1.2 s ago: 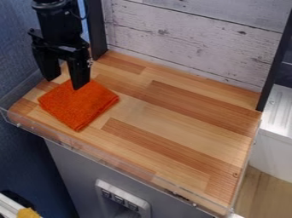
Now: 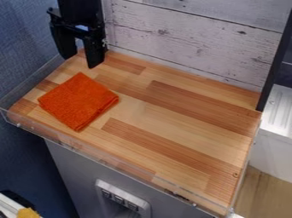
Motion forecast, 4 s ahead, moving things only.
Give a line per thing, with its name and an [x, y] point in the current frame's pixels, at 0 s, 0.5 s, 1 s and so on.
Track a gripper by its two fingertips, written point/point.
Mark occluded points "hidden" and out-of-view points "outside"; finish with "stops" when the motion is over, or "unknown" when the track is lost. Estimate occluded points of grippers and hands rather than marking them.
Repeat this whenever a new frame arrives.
black robot gripper: [70, 56]/[94, 66] [79, 61]/[93, 66] [84, 74]/[91, 77] [87, 89]/[91, 90] [90, 96]/[94, 98] [90, 101]/[94, 103] [89, 101]/[93, 102] [87, 100]/[91, 102] [86, 103]/[90, 104]

